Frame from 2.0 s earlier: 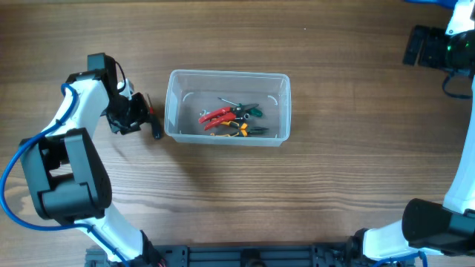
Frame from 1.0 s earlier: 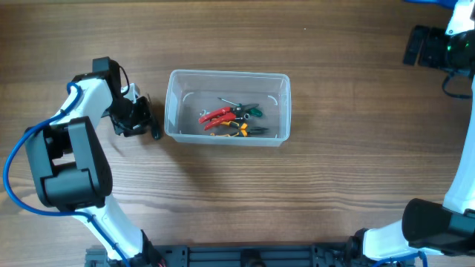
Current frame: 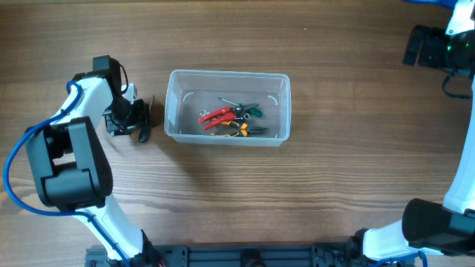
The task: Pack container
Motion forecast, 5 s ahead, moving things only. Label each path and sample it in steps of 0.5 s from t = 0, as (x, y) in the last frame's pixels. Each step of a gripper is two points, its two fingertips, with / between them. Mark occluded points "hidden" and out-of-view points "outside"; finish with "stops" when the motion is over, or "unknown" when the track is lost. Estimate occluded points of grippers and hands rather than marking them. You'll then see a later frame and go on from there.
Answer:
black and red screwdriver: (147, 122) (144, 122) (148, 122) (149, 123) (149, 123) (148, 124) (159, 98) (179, 54) (237, 94) (231, 118) (229, 126)
robot's left gripper: (131, 132)/(152, 127) (133, 125)/(149, 123) (146, 120)/(160, 121) (145, 126)/(158, 127) (141, 128)/(154, 129) (146, 128)/(147, 128) (126, 83)/(127, 83) (182, 59)/(183, 59) (233, 97)/(233, 98) (230, 118)/(230, 119) (228, 124)/(228, 125)

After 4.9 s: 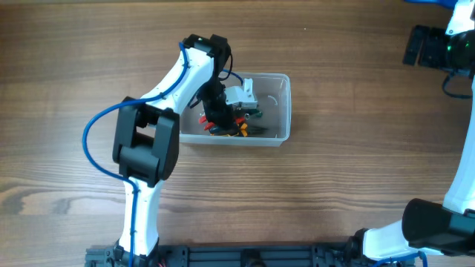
black and red screwdriver: (230, 128) (223, 119) (225, 131) stops
robot's left gripper: (229, 125)/(229, 126) (221, 118)/(223, 122) (218, 96)/(226, 120) (138, 54)/(173, 62) (103, 62)/(139, 54) stops
robot's right gripper: (409, 48)/(459, 55) (409, 48)/(459, 55) (409, 48)/(459, 55) (409, 48)/(459, 55) (409, 48)/(459, 55) (409, 48)/(459, 55) (453, 109)/outside (417, 139)/outside (355, 126)/(402, 120) (349, 131)/(387, 129) (345, 133)/(378, 135)

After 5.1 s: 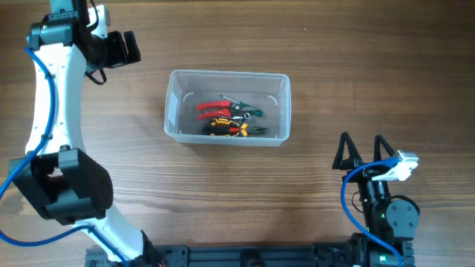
robot's left gripper: (103, 62)/(139, 53) (103, 62)/(139, 53) (103, 62)/(139, 53) outside outside/(46, 147) (81, 131)/(131, 128) (118, 135)/(160, 139) (123, 140)/(163, 143) (123, 141)/(163, 144) (131, 142)/(169, 146) (126, 143)/(164, 144)

